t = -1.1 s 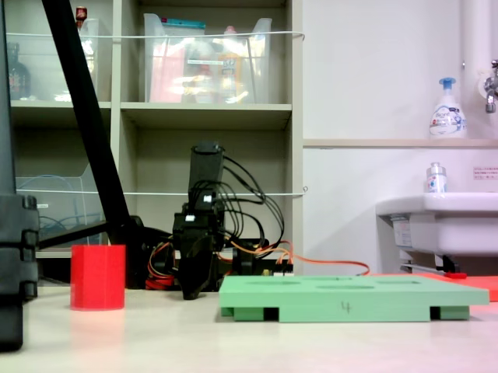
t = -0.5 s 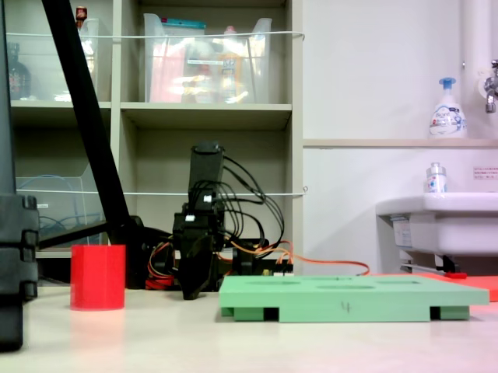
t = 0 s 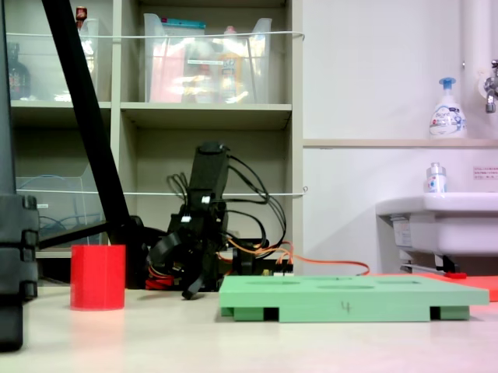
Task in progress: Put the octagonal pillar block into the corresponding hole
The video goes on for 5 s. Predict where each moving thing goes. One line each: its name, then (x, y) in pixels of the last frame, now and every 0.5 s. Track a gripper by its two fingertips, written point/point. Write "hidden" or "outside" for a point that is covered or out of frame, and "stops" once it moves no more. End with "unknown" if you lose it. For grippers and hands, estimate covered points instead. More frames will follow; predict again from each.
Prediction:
red octagonal pillar block: (98, 277) (98, 277) (98, 277) (98, 277) (98, 277) (100, 275) (107, 267) (182, 237) (226, 236) (257, 242) (266, 251)
gripper: (186, 335)/(193, 313) (176, 287)/(194, 279) (164, 216)/(183, 208) (151, 224)/(152, 227) (144, 241)/(141, 254) (143, 255)/(139, 273) (146, 248)/(144, 263) (173, 224)/(201, 226) (206, 225)/(257, 227) (215, 237)/(269, 238) (229, 249)/(285, 247)

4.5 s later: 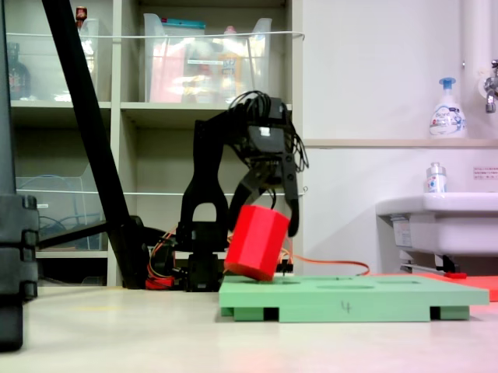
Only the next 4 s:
red octagonal pillar block: (257, 242) (266, 251) (274, 259) (278, 267) (274, 277) stops
gripper: (215, 237)/(269, 238) (229, 249)/(285, 247) (233, 258)/(289, 259) (235, 264)/(290, 264) (216, 244)/(291, 246) (208, 195)/(254, 165) (199, 308)/(204, 280) (204, 336)/(201, 314) (204, 336)/(201, 314)

